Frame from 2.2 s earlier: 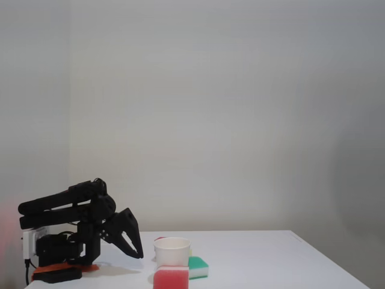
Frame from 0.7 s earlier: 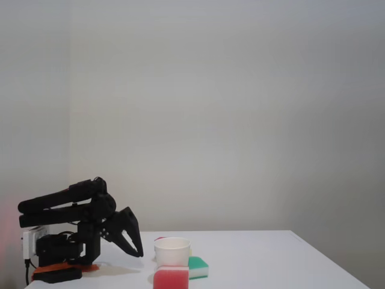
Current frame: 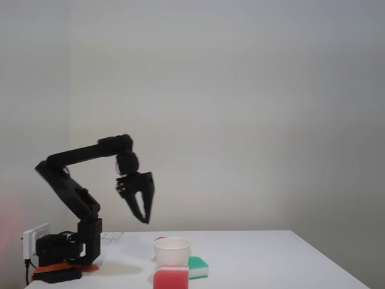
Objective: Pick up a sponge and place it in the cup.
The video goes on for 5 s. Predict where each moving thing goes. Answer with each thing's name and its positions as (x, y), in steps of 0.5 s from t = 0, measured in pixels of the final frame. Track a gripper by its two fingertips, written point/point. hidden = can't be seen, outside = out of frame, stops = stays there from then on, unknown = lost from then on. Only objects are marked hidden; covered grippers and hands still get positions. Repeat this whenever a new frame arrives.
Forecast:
pink and white sponge: (168, 244) (168, 244) (168, 244) (168, 244) (168, 244) (168, 244) hidden (176, 243) (173, 231) (169, 215) (173, 215)
yellow sponge: (180, 255) (180, 255) (180, 255) (180, 255) (180, 255) (180, 255) (183, 255) (188, 256) stops
black robot gripper: (144, 222)/(148, 223) (179, 226)/(183, 226) (173, 224)/(178, 224) (149, 231)/(176, 228) (144, 238)/(180, 237) (151, 242)/(184, 242) (162, 246)/(183, 244) (170, 244)/(180, 243) (167, 230)/(176, 227) (162, 213)/(173, 209) (165, 211)/(176, 207)

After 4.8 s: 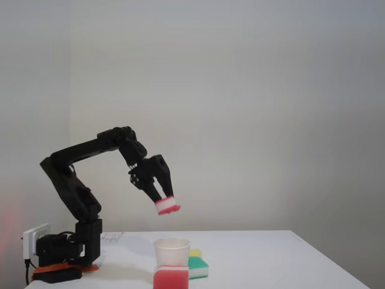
pink and white sponge: (167, 205) (175, 222) (171, 227) (169, 235) (173, 249) stops
black robot gripper: (159, 202)/(171, 198) (167, 218)/(180, 215) (160, 225)/(181, 222) (156, 226)/(182, 221) (161, 221)/(187, 212) (155, 218)/(159, 217) (141, 251)/(144, 251) (137, 259)/(141, 258) stops

